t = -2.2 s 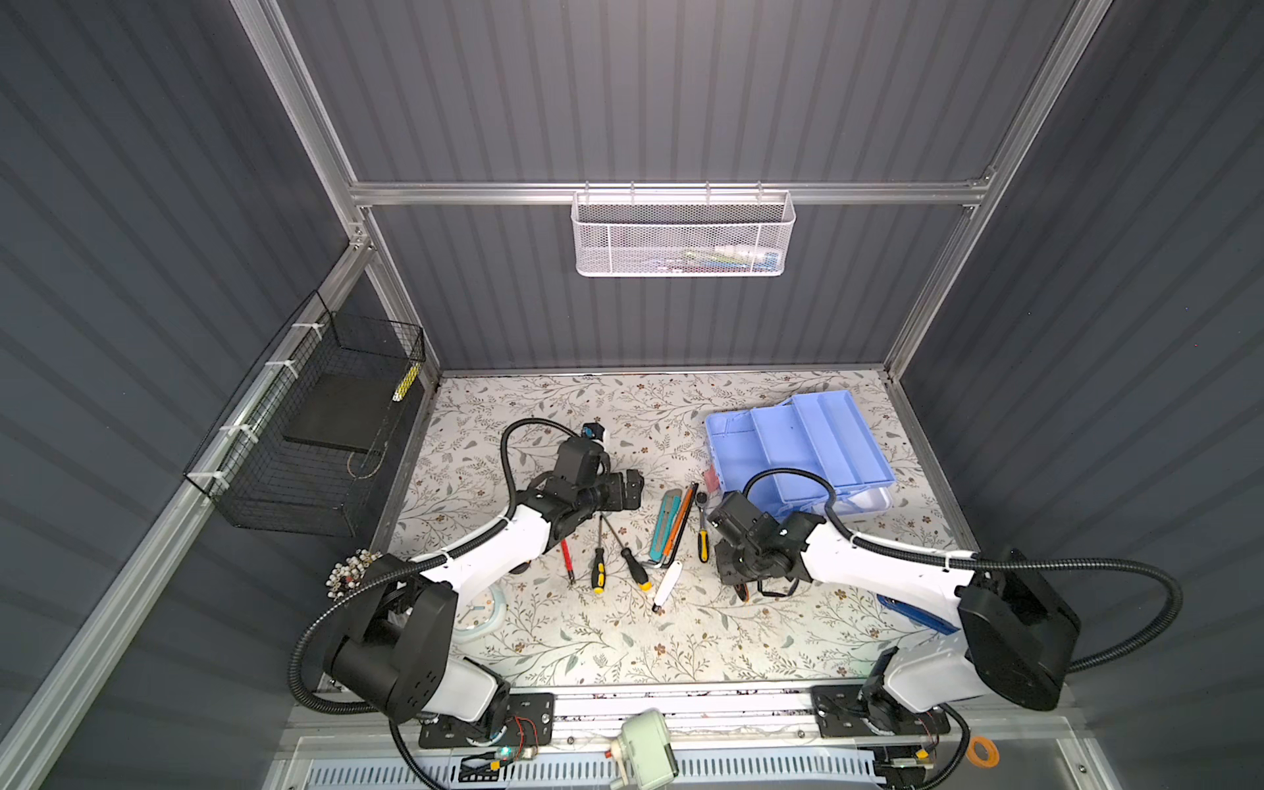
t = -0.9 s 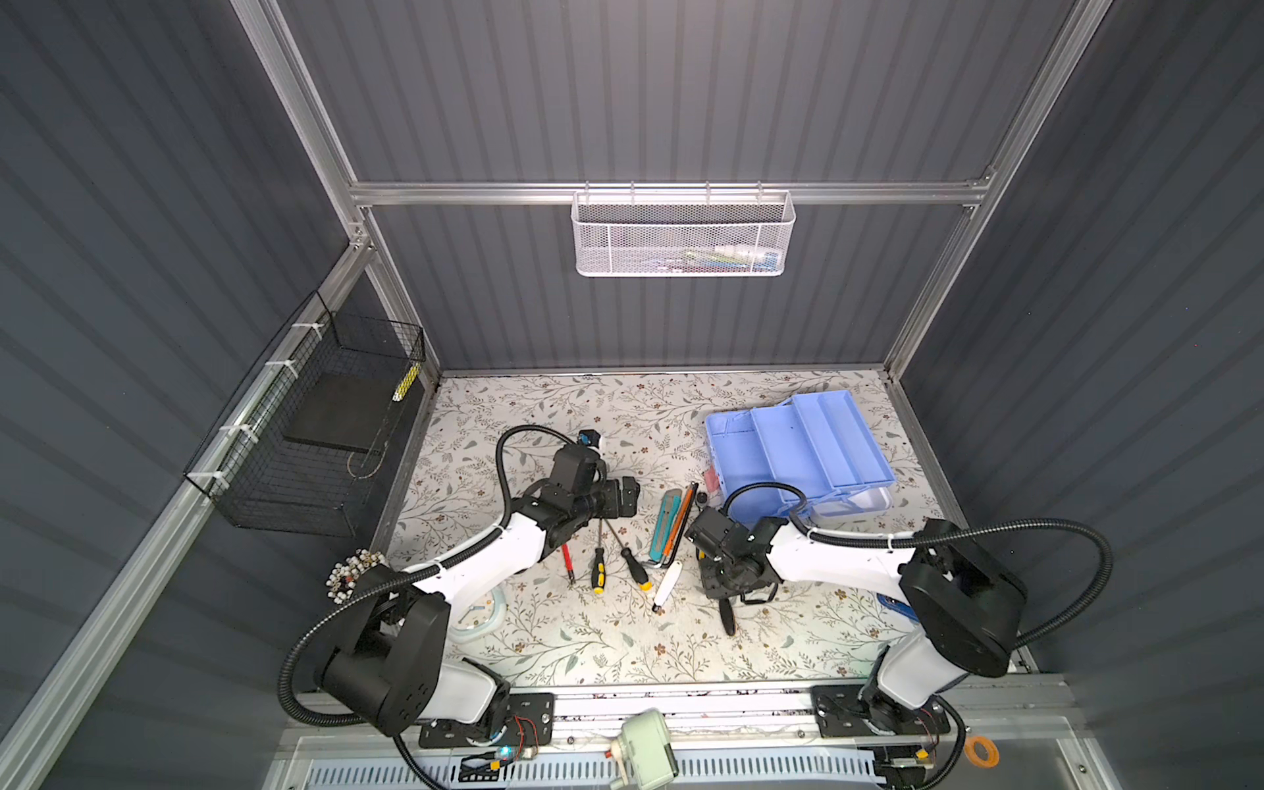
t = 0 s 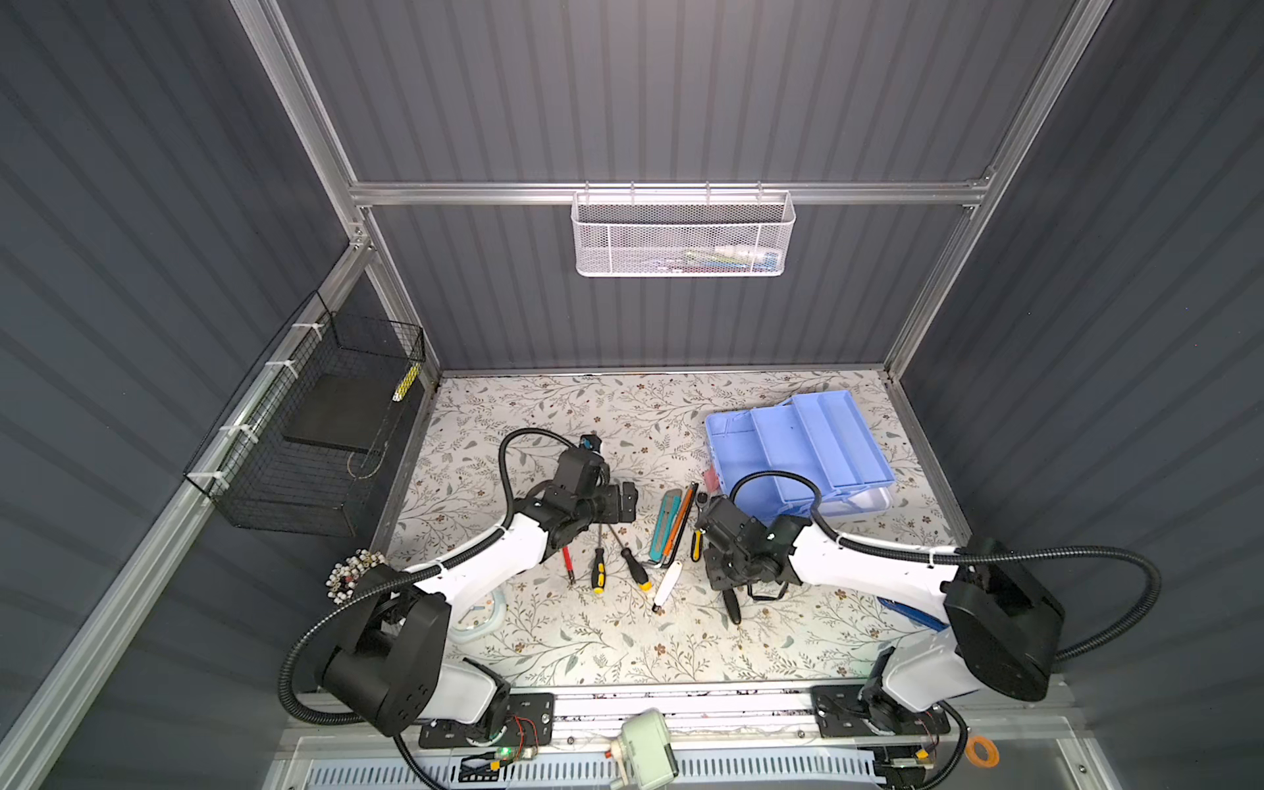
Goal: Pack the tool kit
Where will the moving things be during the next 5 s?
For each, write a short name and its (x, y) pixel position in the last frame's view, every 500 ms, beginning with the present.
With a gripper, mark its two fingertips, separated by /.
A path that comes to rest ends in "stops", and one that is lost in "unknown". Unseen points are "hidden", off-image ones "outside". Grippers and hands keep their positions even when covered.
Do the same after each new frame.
ratchet wrench with black and red handle: (727, 591) (756, 535) (826, 468) (824, 456) stops
robot's left gripper: (591, 493)/(636, 494) (616, 495)/(661, 505) (648, 499)/(692, 515) (669, 510)/(710, 528) (672, 511)/(712, 528) (672, 511)/(712, 529) (668, 510)/(711, 528) (636, 504)/(682, 517) (593, 502)/(640, 508) stops
robot's right gripper: (718, 569)/(721, 568) (748, 512)/(752, 511) (819, 449)/(823, 449) (821, 423)/(825, 422) (811, 434)/(815, 433) (809, 427)/(825, 424) (799, 422)/(829, 420) (747, 477)/(781, 481) (691, 516)/(722, 518) (682, 527)/(705, 527) (689, 529)/(704, 529)

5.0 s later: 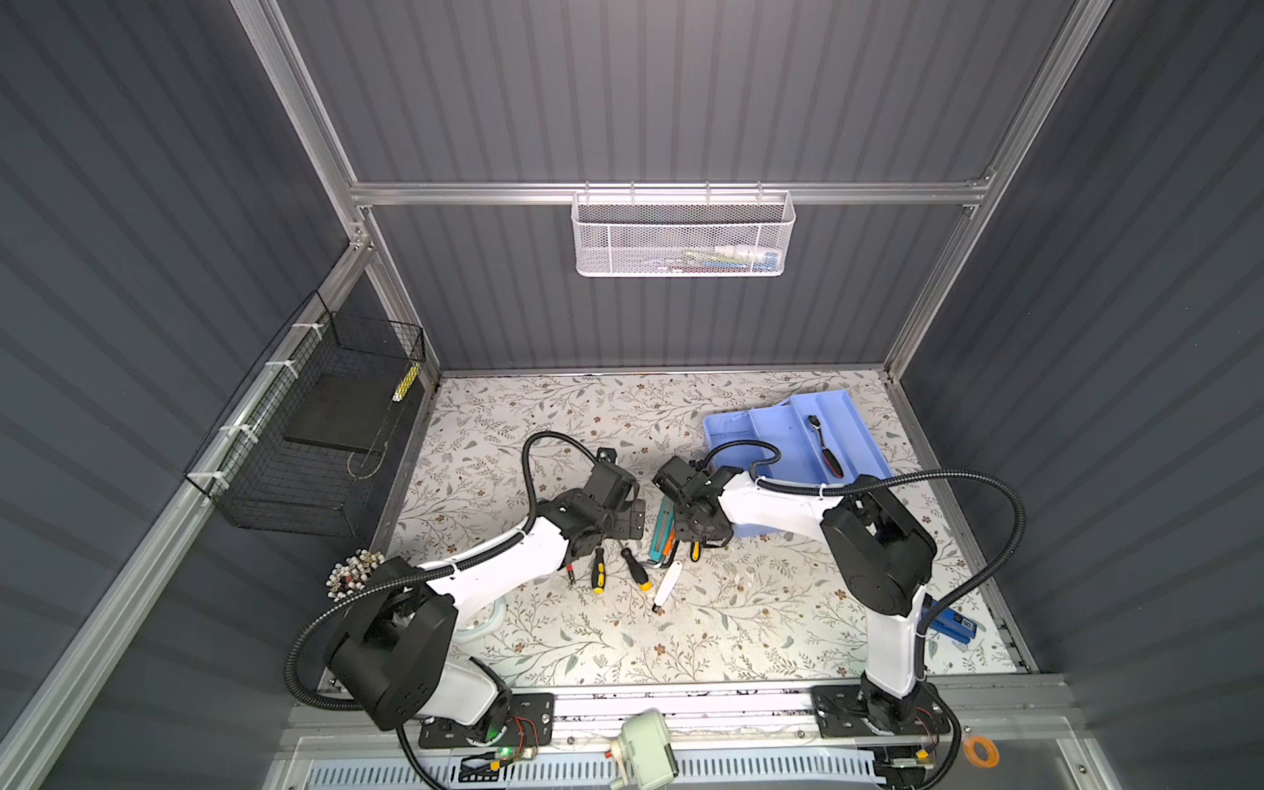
ratchet wrench with yellow and black handle: (699, 527) (706, 543) (712, 559) (707, 563) (707, 561) (719, 555) (743, 506) (811, 457) (838, 448) stops
robot's left gripper: (589, 505)/(636, 511) (589, 505)/(636, 511) (590, 506)/(637, 512) (590, 507)/(638, 512) (590, 506)/(638, 512) (592, 504)/(639, 509) (591, 488)/(638, 492) (599, 477)/(645, 483) stops
robot's right gripper: (689, 529)/(704, 529) (702, 542)/(708, 542) (705, 561)/(724, 557) (701, 556)/(711, 554) (702, 556)/(705, 555) (712, 546)/(715, 546) (730, 493)/(733, 493) (808, 442)/(812, 442) (833, 441)/(836, 440) stops

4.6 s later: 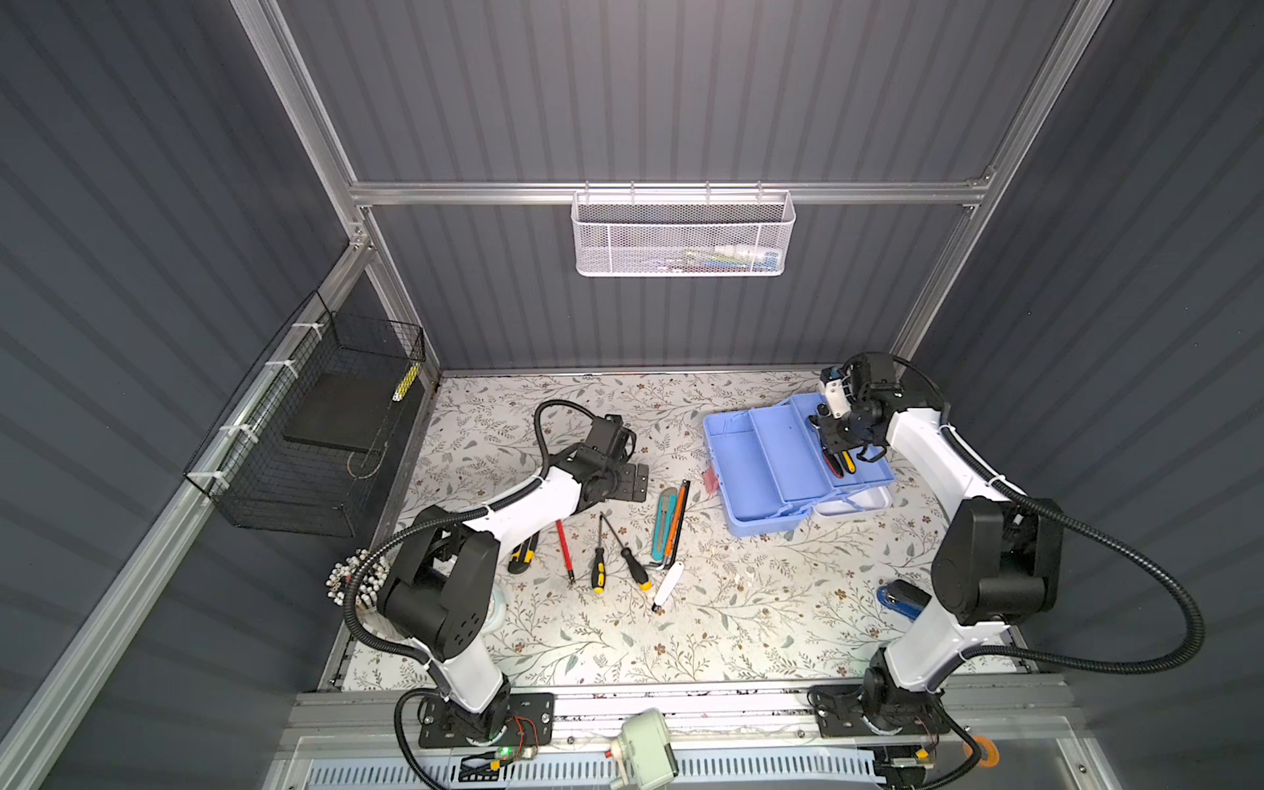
robot's left gripper: (595, 475)/(640, 480) (596, 475)/(641, 480) (595, 476)/(640, 480) (594, 480)/(638, 483) (581, 495)/(627, 493) (572, 504)/(619, 500) (570, 509)/(616, 503) (567, 517)/(613, 510) (567, 523)/(610, 517) (579, 556)/(613, 554) (591, 567)/(607, 566)
robot's right gripper: (831, 436)/(834, 435) (827, 436)/(837, 433) (821, 430)/(848, 425) (820, 424)/(865, 424) (802, 439)/(851, 442) (803, 438)/(852, 442) (782, 447)/(828, 447) (745, 465)/(782, 464) (711, 486)/(744, 483) stops

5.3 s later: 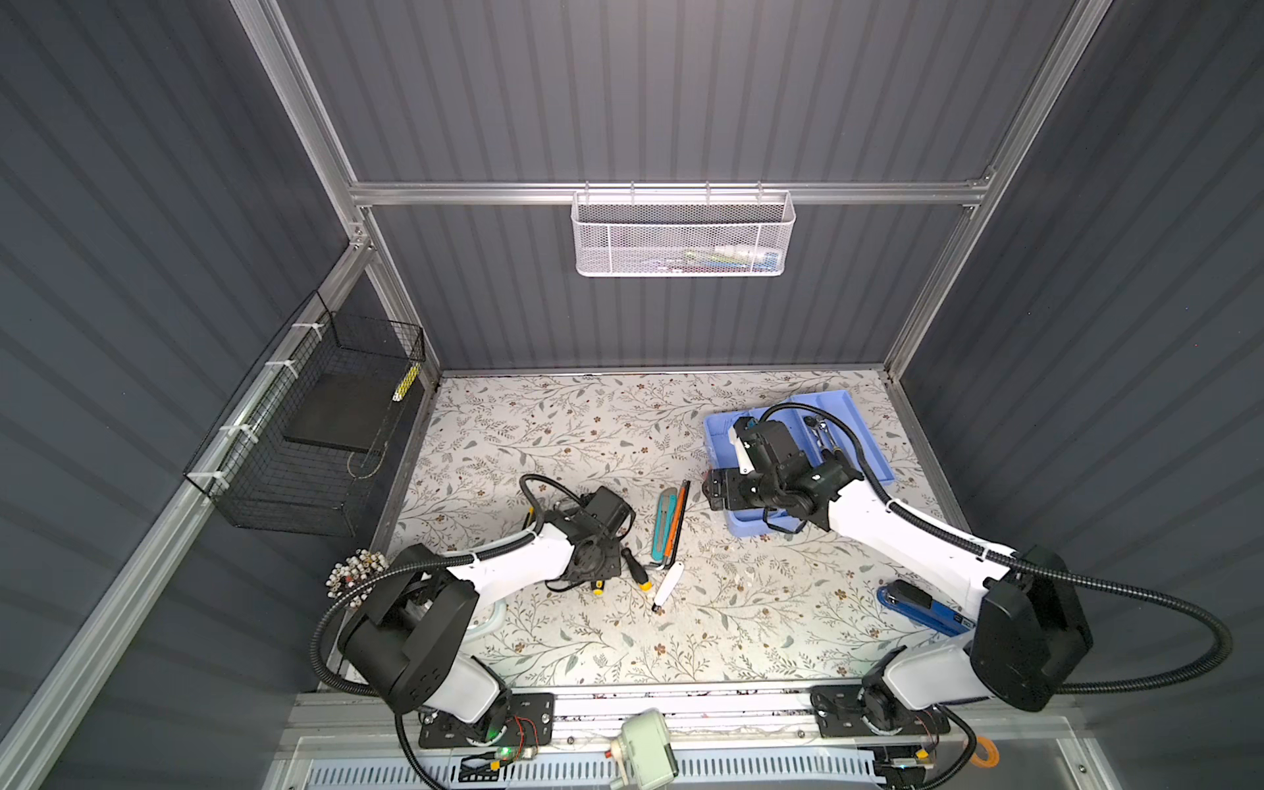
small yellow and black screwdriver: (598, 553) (635, 526) (666, 504) (690, 495) (770, 461) (851, 436) stops
robot's left gripper: (595, 566)/(604, 565) (622, 520)/(631, 520) (672, 504)/(680, 504) (679, 502)/(688, 502) (660, 491)/(705, 494) (627, 521)/(673, 526) (624, 524)/(671, 530) (624, 525)/(670, 531) (620, 533)/(666, 540) (616, 541)/(659, 545) (614, 563)/(647, 563)
robot's right gripper: (704, 488)/(743, 484) (677, 484)/(704, 485) (664, 477)/(680, 481) (672, 474)/(673, 474) (750, 446)/(751, 446) (855, 420)/(856, 420) (853, 419)/(854, 419) (843, 419)/(847, 417) (834, 424)/(844, 423) (832, 411)/(862, 410) (832, 418)/(868, 418)

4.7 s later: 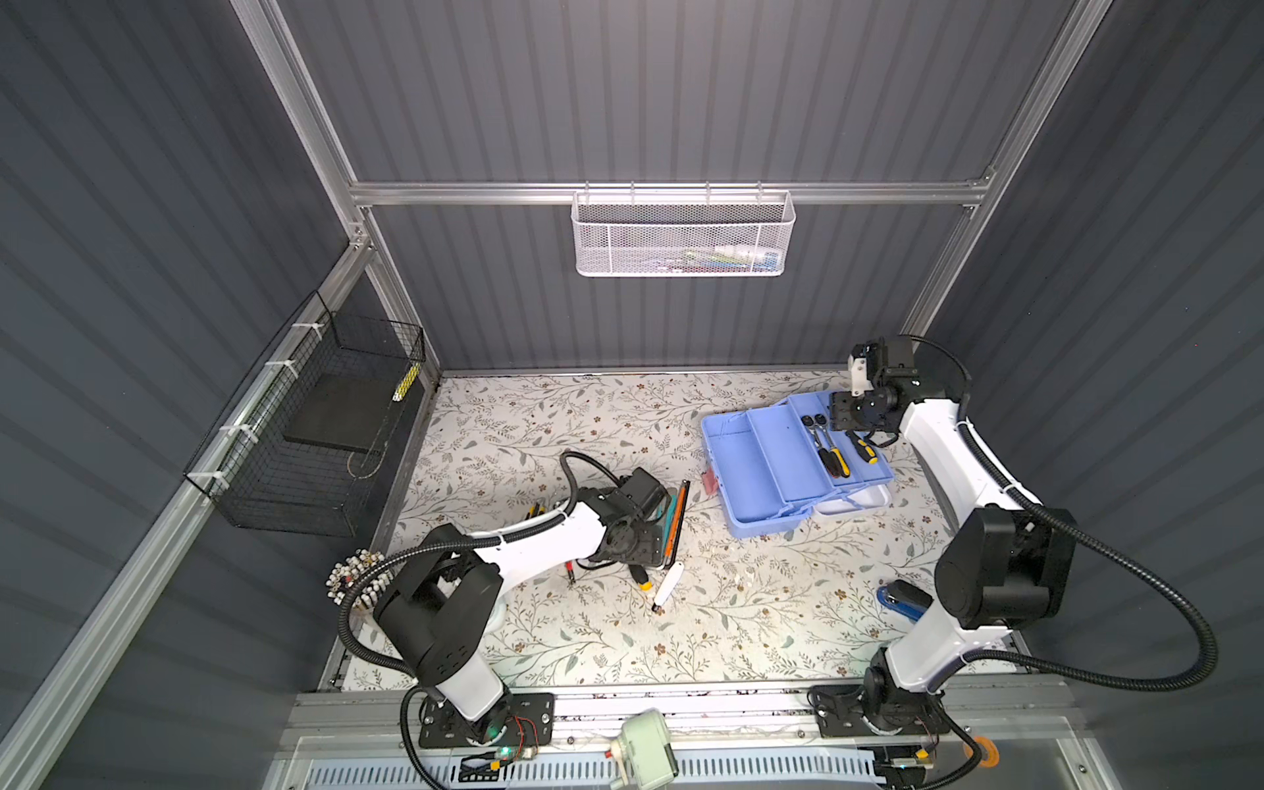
black screwdriver with yellow end cap: (628, 555) (628, 557) (626, 557) (632, 542) (662, 505) (690, 490) (707, 488) (725, 484) (845, 433) (856, 435) (855, 437)
robot's left gripper: (613, 549)/(653, 551) (620, 566)/(644, 565) (626, 566)/(635, 566) (624, 556)/(633, 557) (661, 507)/(671, 508) (696, 493)/(704, 494) (706, 490)/(714, 491) (692, 484)/(726, 488) (647, 483)/(693, 486) (642, 494)/(688, 497) (641, 497)/(686, 500)
robot's right gripper: (831, 415)/(864, 415) (833, 421)/(869, 421) (832, 428)/(869, 429) (798, 444)/(830, 451) (737, 457)/(758, 466) (705, 456)/(722, 464) (698, 456)/(704, 459) (715, 454)/(716, 454) (838, 400)/(839, 400) (849, 414)/(851, 414) (844, 418)/(845, 418)

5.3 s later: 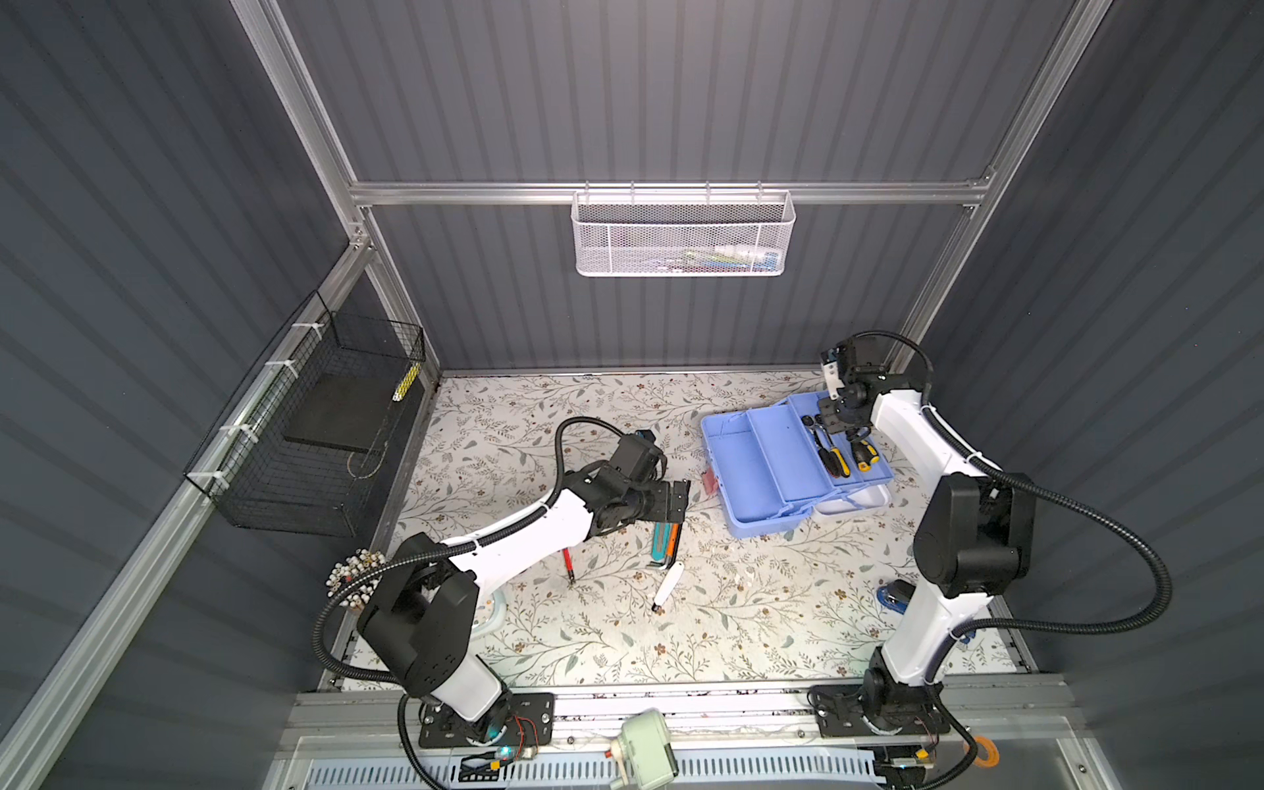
robot's left gripper: (640, 498)/(686, 501) (640, 498)/(686, 501) (639, 500)/(685, 503) (641, 515)/(674, 518) (651, 540)/(670, 544) (654, 571)/(677, 581) (662, 583)/(680, 593) (664, 583)/(672, 589) (675, 567)/(683, 572) (691, 528)/(700, 532) (696, 497)/(705, 500)
robot's right gripper: (840, 415)/(842, 414) (830, 418)/(846, 413) (826, 418)/(868, 413) (808, 442)/(853, 444) (801, 447)/(846, 451) (801, 448)/(847, 452) (802, 449)/(848, 453) (803, 450)/(849, 454) (798, 452)/(838, 456) (758, 461)/(784, 466) (714, 475)/(732, 480)

